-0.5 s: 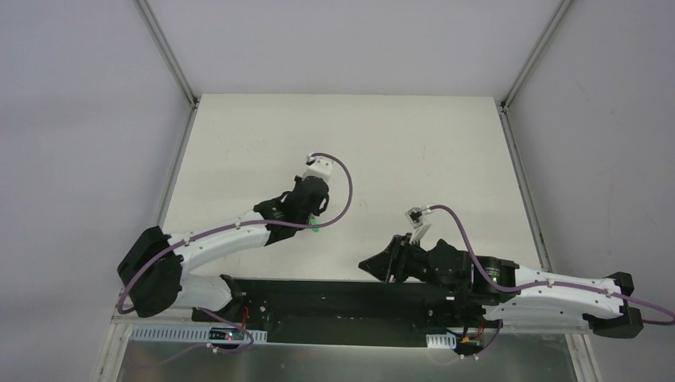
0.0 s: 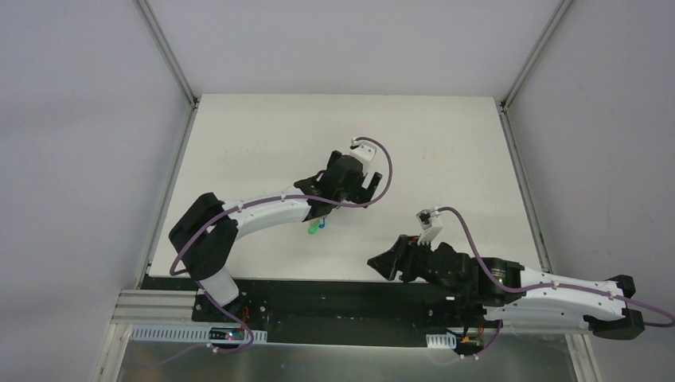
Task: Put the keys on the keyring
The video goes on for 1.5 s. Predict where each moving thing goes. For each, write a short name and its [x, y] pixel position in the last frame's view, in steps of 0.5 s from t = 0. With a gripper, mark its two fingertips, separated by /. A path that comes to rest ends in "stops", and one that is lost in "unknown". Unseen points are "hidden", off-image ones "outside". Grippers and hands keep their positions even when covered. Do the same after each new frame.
robot's left gripper: [343, 175]/[369, 190] [330, 153]/[359, 170] [276, 173]/[308, 189] [260, 187]/[292, 204]
robot's right gripper: [369, 260]/[383, 259] [377, 238]/[406, 240] [376, 218]/[409, 220] [385, 211]/[420, 215]

